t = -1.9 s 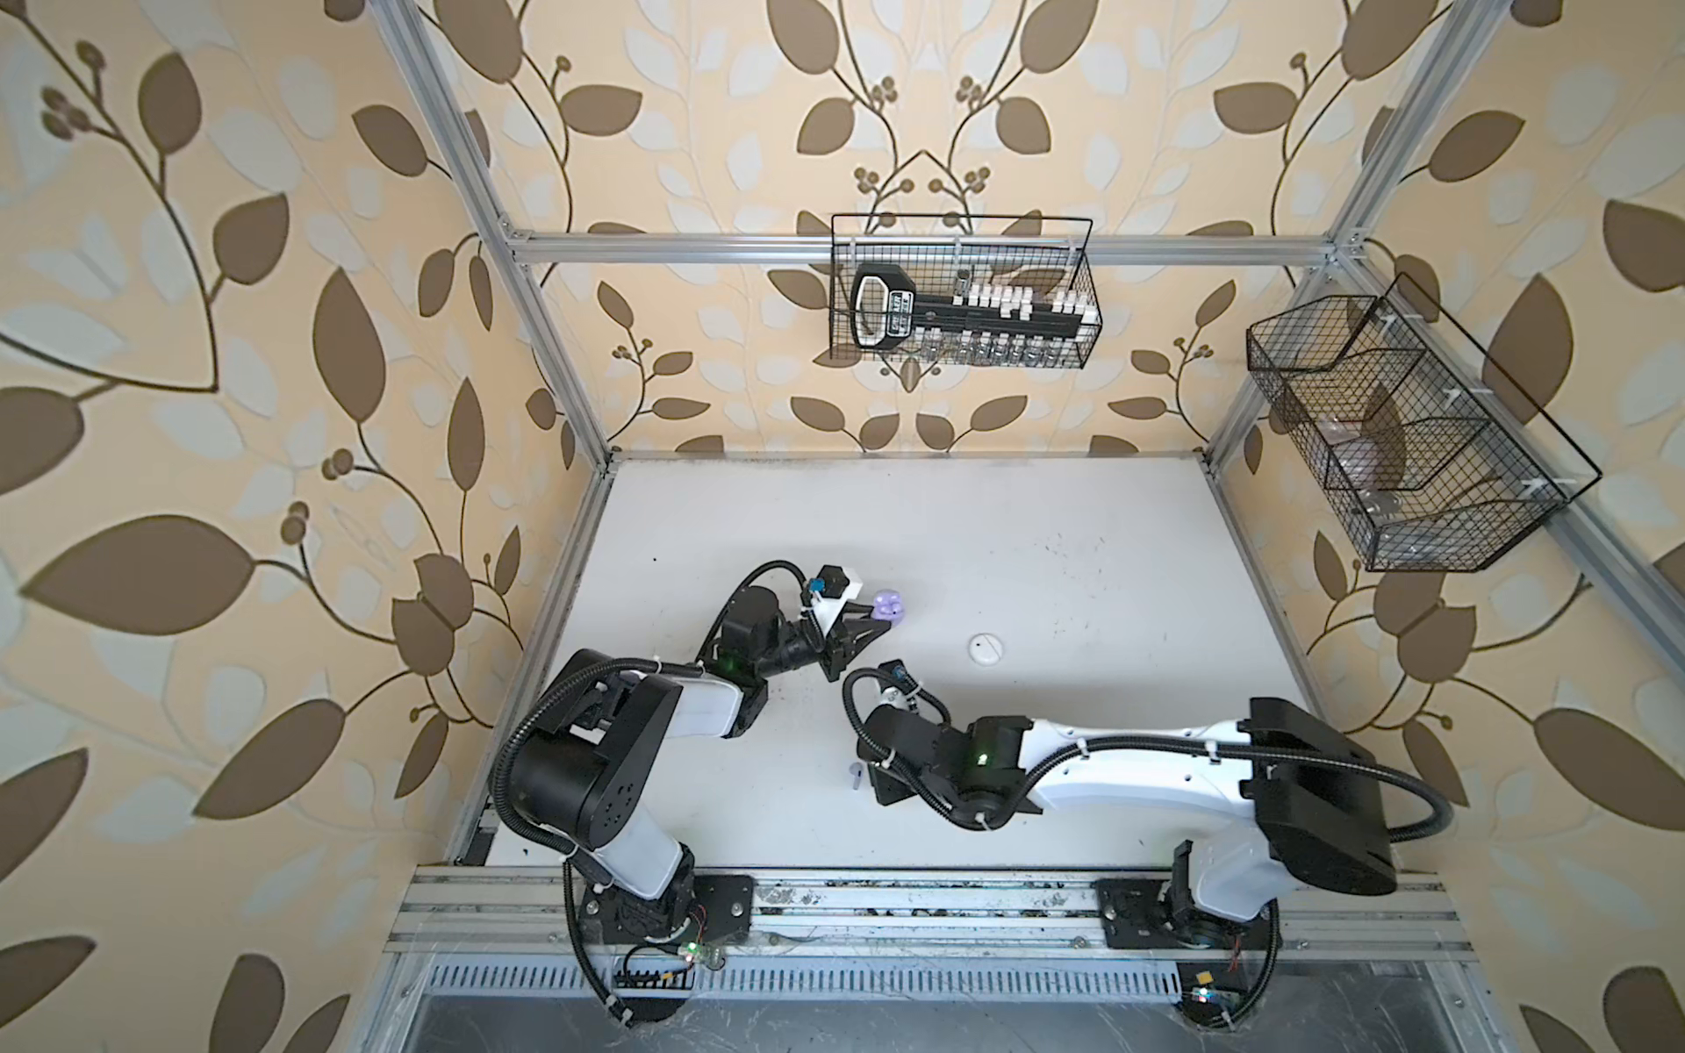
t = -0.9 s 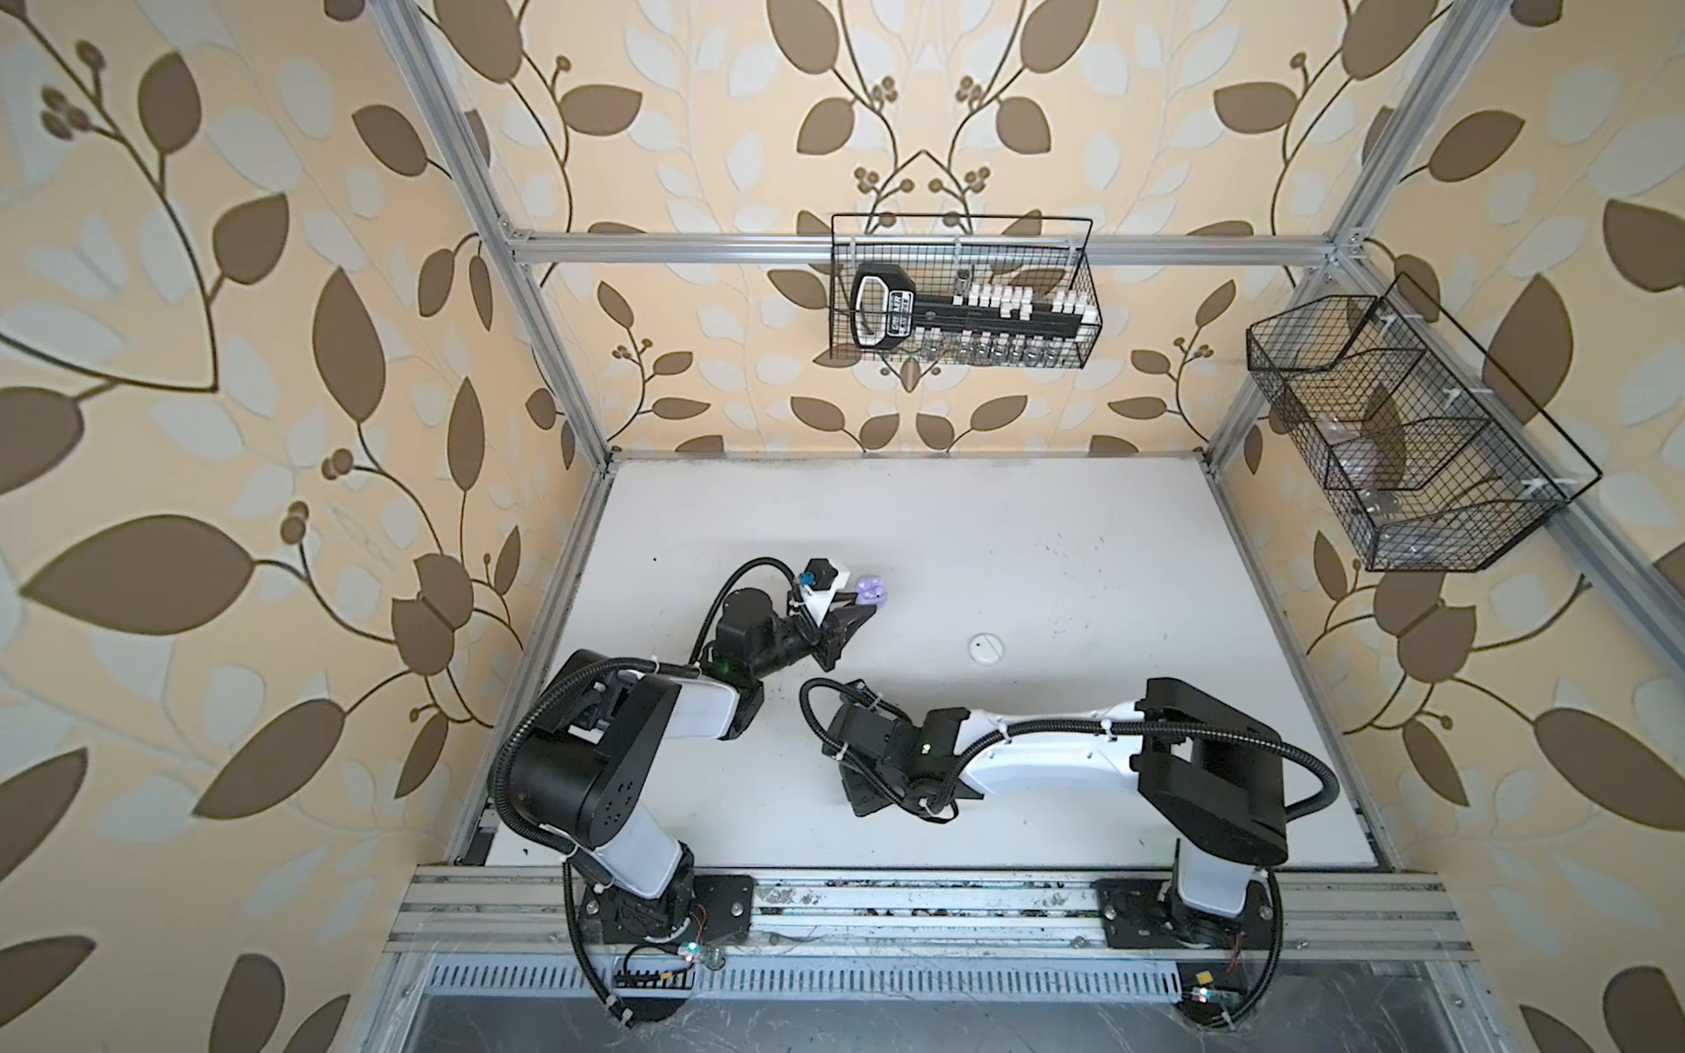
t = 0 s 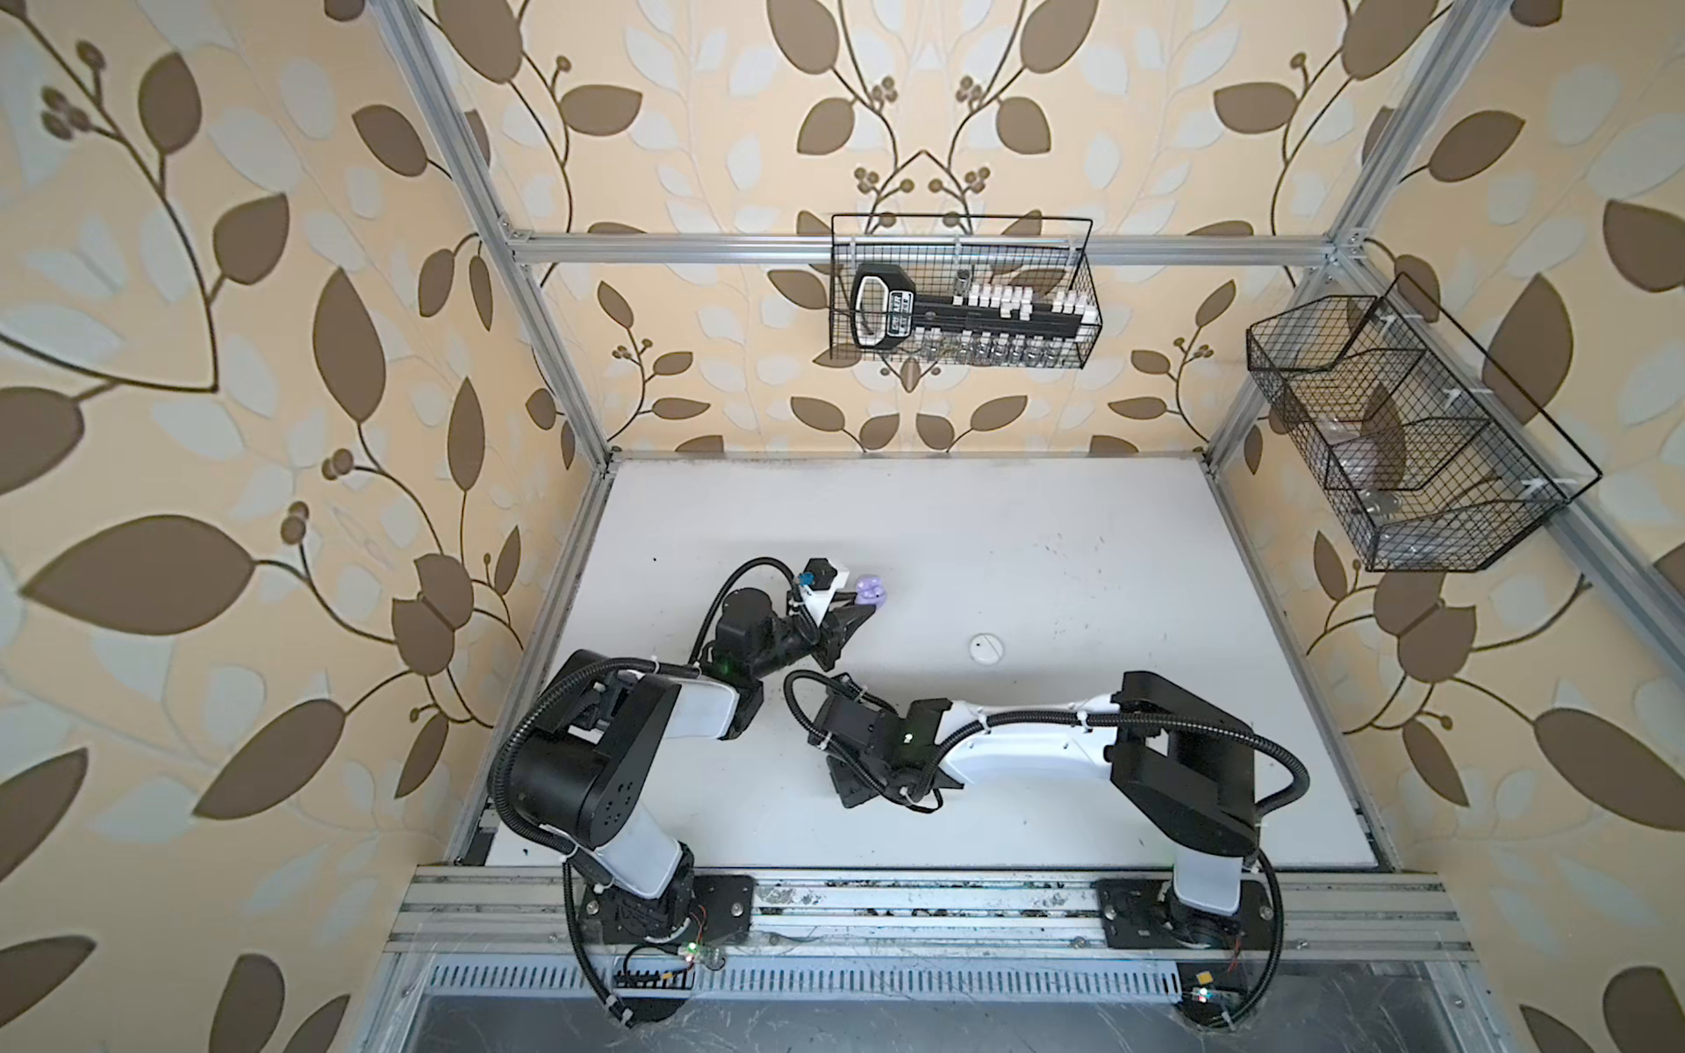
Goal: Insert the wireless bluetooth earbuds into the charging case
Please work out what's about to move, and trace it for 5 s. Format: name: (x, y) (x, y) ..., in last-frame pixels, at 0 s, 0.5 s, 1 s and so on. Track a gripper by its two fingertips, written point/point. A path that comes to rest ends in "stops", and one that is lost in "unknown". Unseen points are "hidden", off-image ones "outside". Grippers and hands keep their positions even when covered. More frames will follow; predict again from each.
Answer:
robot's right gripper: (842, 776)/(860, 768) (841, 776)/(858, 768) (844, 776)/(859, 768) (848, 776)/(859, 770) (867, 770)/(873, 766) (902, 684)/(909, 683) (913, 619)/(919, 619) (893, 600)/(899, 600) stops

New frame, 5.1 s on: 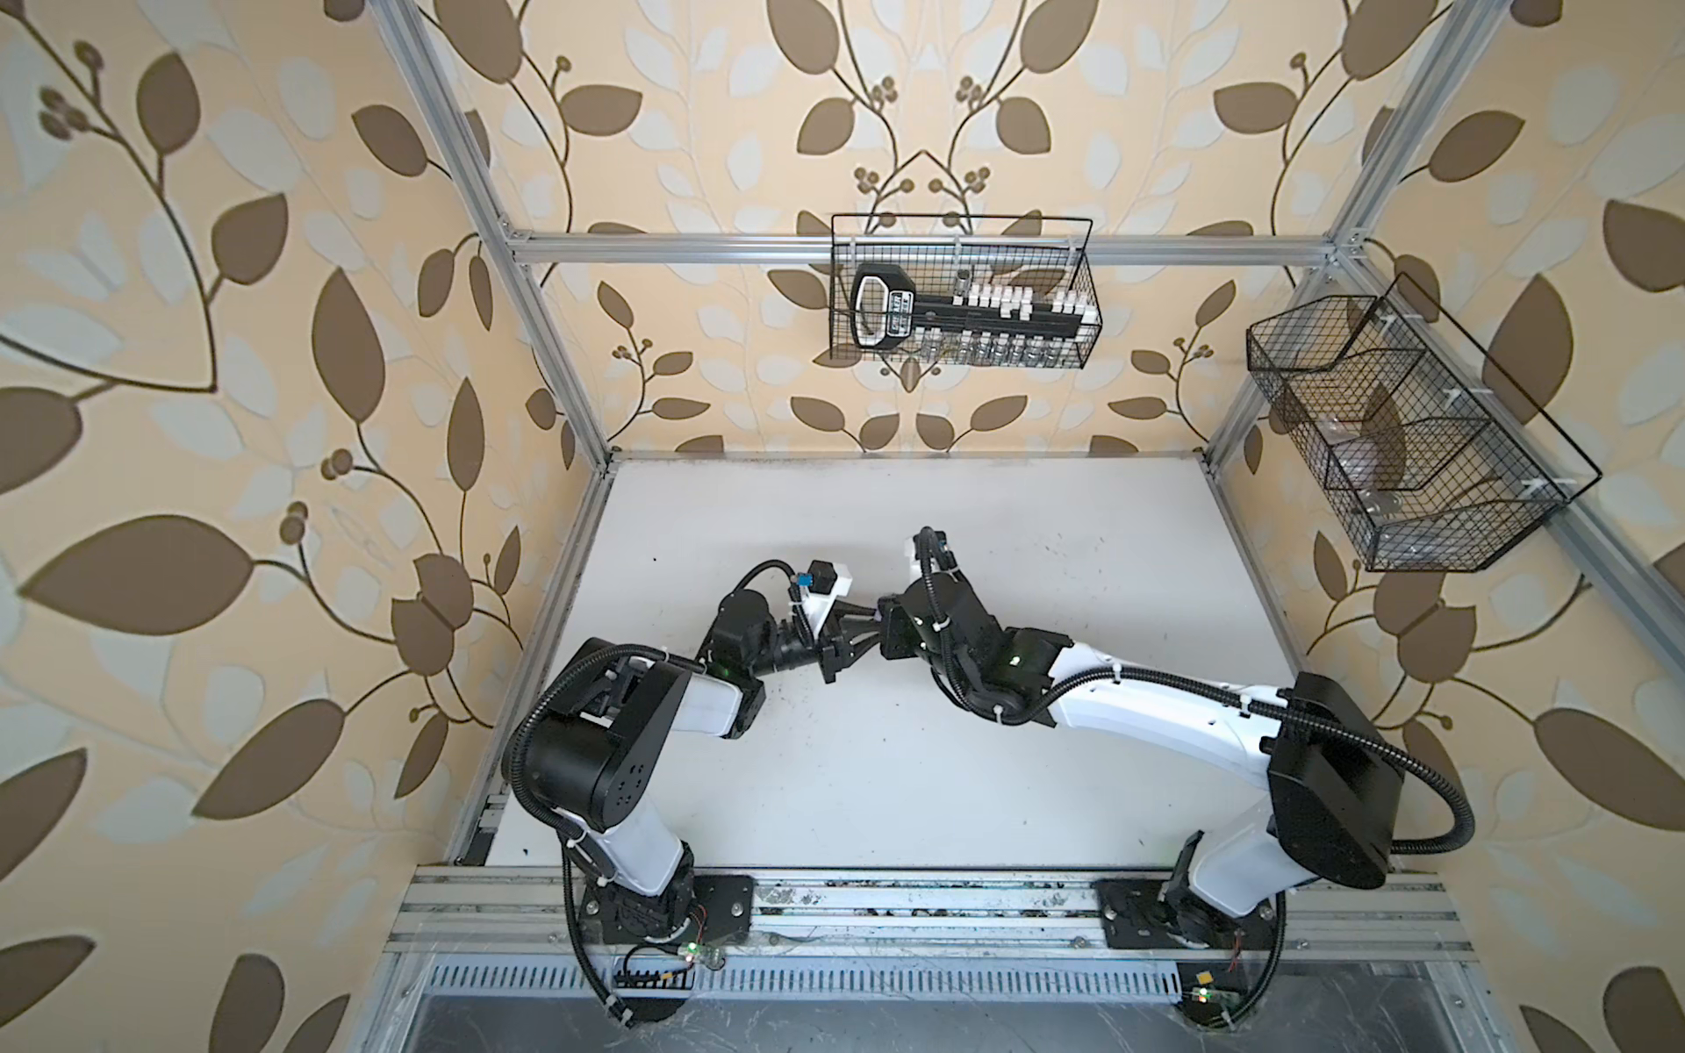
robot's left gripper: (887, 618)/(892, 627) (888, 619)/(893, 629) (888, 619)/(893, 630) (888, 620)/(893, 630) (888, 620)/(893, 631) (892, 639)/(896, 650) (907, 674)/(911, 687) (909, 684)/(912, 698) stops
robot's right gripper: (882, 603)/(888, 603) (885, 608)/(891, 608) (883, 609)/(893, 609) (880, 610)/(896, 609) (887, 605)/(904, 604) (917, 588)/(937, 588) (905, 622)/(923, 623) (896, 650)/(914, 651) (897, 654)/(911, 655) (899, 669)/(912, 670) (904, 669)/(917, 670)

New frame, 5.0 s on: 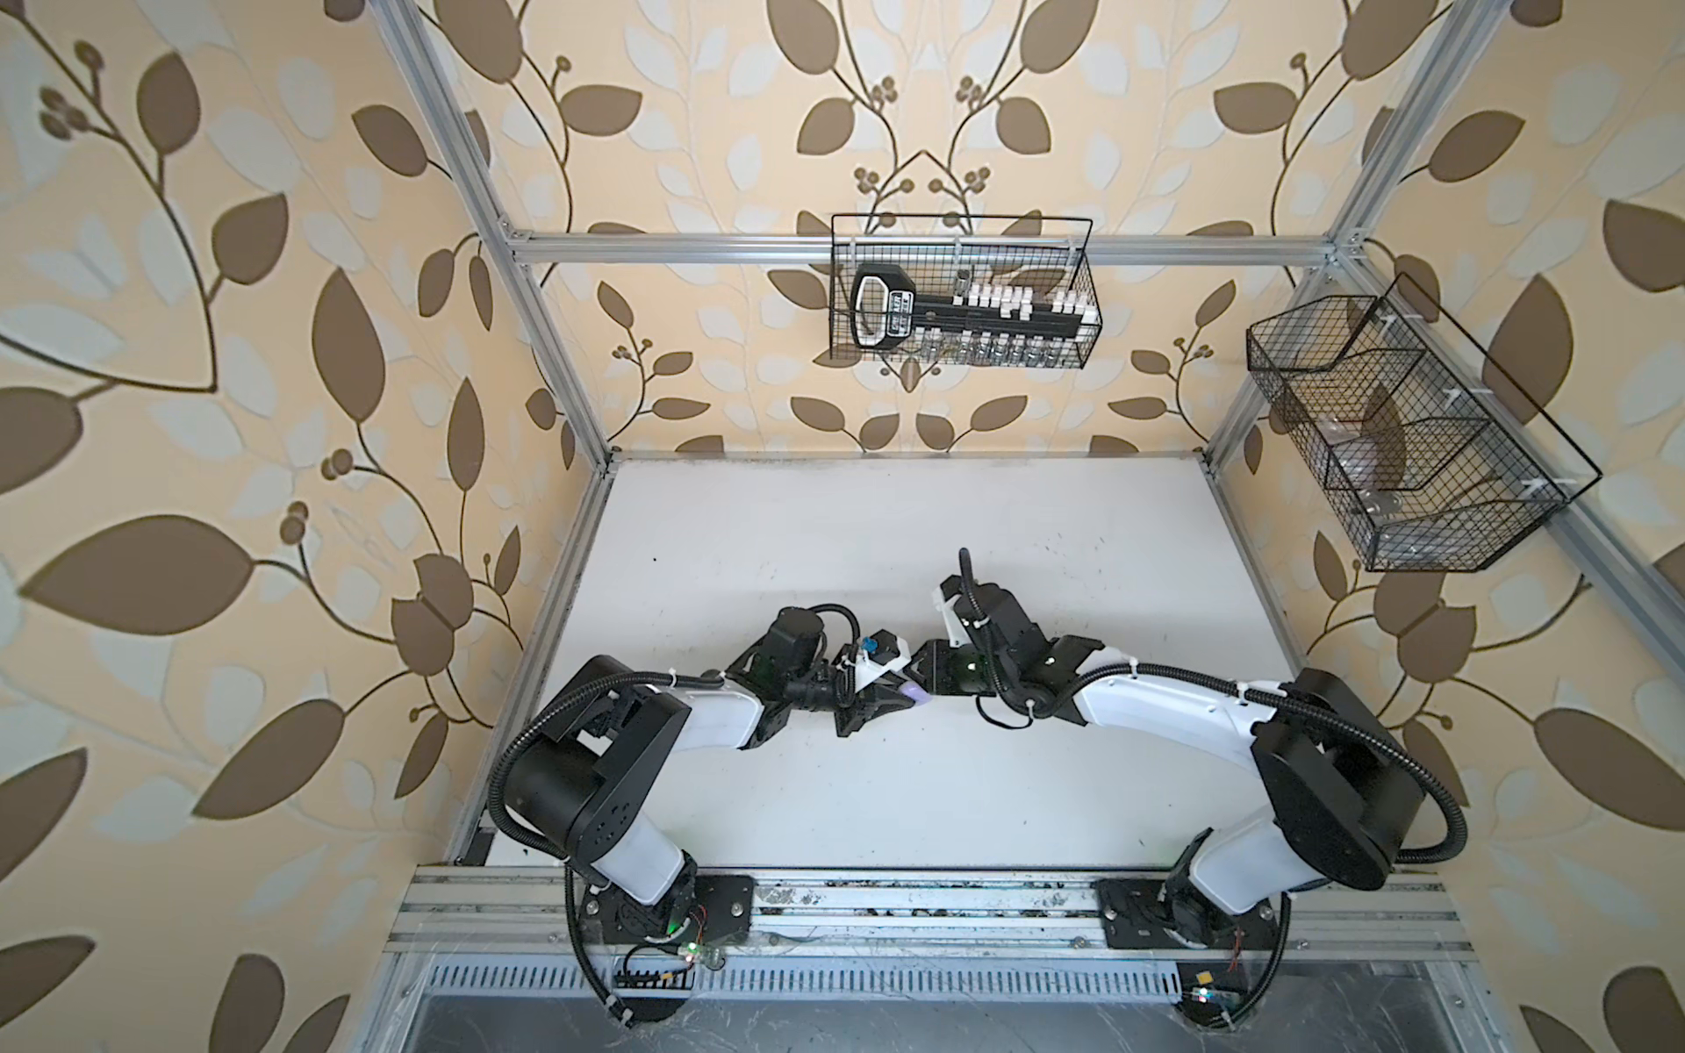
purple charging case: (914, 692) (927, 650) (924, 648) (922, 645) (914, 650) stops
robot's left gripper: (907, 687)/(910, 701) (920, 650)/(924, 662) (923, 653)/(929, 661) (915, 648)/(921, 653) (907, 654)/(916, 659) (899, 650)/(916, 659) (881, 637)/(901, 646) (810, 570)/(837, 580) (741, 583)/(794, 591) (702, 605)/(761, 605) (687, 595)/(746, 592)
robot's right gripper: (904, 669)/(917, 670) (968, 643)/(987, 646) (1032, 657)/(1055, 663) (1046, 667)/(1070, 674) (1049, 669)/(1073, 675) (1054, 667)/(1078, 674) (1079, 662)/(1105, 671) (1111, 619)/(1155, 640) (1123, 596)/(1176, 622) (1131, 598)/(1199, 618) (1113, 597)/(1187, 609)

